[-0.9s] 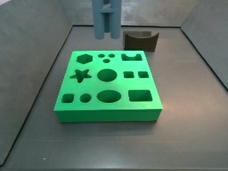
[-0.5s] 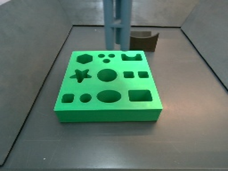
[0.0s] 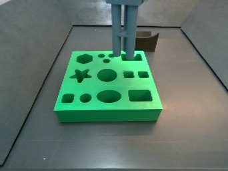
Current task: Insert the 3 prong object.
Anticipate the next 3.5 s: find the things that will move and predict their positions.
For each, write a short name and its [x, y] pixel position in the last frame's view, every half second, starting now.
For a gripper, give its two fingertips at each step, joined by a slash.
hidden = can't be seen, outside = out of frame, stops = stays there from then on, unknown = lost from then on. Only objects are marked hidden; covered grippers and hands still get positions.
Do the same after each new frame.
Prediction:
blue three-prong peg: [124, 22] [123, 27] [109, 30] [105, 29] [106, 30] [106, 31] [105, 34] [103, 39]
robot gripper: [144, 1]/[107, 0] [140, 14]/[109, 8] [121, 21]/[98, 13] [114, 22]/[96, 13] [113, 23]/[98, 14] [113, 24]/[99, 14] [111, 28]/[97, 18] [109, 34]/[95, 24]

